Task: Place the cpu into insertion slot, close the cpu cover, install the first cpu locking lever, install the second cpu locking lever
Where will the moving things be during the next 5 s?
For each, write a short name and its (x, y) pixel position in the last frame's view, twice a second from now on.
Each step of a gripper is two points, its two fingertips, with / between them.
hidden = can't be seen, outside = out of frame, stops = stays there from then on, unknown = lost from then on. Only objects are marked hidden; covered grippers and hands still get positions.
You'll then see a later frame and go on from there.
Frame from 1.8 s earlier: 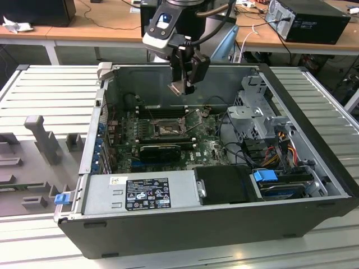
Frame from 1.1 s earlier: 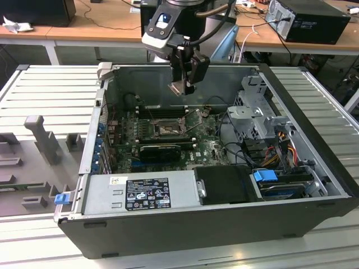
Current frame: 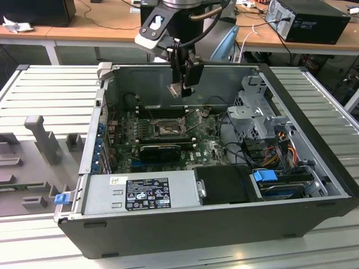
square silver CPU: (181, 89) (180, 90) (180, 90) (180, 91) (180, 91) (180, 92) (180, 92) (179, 93) (179, 94) (179, 96) (179, 98)
gripper: (185, 97)/(178, 86) (184, 98)/(177, 86) (183, 99)/(177, 87) (183, 99)/(177, 87) (183, 100)/(177, 88) (183, 100)/(178, 88) (183, 100)/(178, 89) (182, 101)/(177, 89) (182, 102)/(177, 90) (181, 104)/(177, 92) (180, 106)/(178, 94)

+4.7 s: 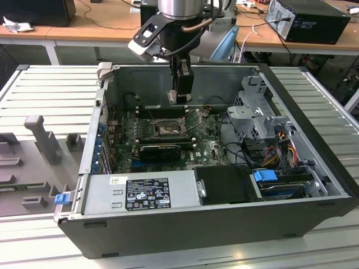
square silver CPU: (179, 96) (178, 100) (178, 103) (177, 106) (176, 110) (176, 113) (175, 116) (175, 119) (174, 120) stops
gripper: (181, 105)/(178, 93) (180, 106)/(177, 94) (179, 109)/(177, 96) (178, 114)/(176, 102) (177, 117)/(176, 105) (176, 121)/(175, 109) (176, 124)/(174, 112) (175, 128)/(173, 116) (175, 128)/(173, 116) stops

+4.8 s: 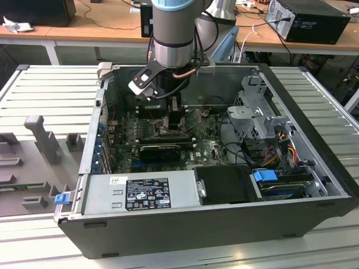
gripper: (173, 129)/(171, 118) (172, 130)/(171, 119) (172, 130)/(171, 119) (172, 130)/(171, 119) (172, 131)/(171, 119) (169, 130)/(168, 119) (169, 132)/(167, 121) stops

